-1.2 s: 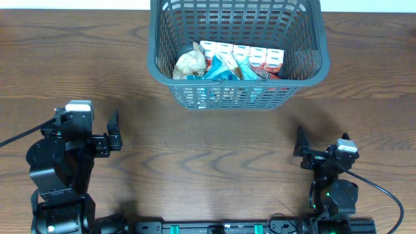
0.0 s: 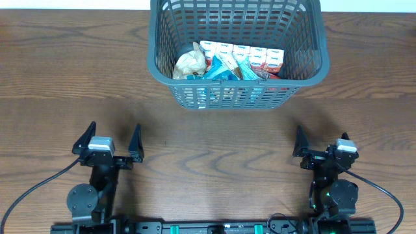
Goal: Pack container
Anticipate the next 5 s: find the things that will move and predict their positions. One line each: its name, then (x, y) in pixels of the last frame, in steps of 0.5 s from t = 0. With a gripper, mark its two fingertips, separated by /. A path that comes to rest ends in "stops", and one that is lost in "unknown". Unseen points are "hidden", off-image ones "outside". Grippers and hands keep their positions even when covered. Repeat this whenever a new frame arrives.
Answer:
robot's left gripper: (96, 122)/(134, 125) (84, 131)/(122, 127) (86, 134)/(123, 130) (88, 134)/(125, 130) (93, 132)/(129, 130) (96, 131)/(132, 131) (106, 130)/(142, 132) stops

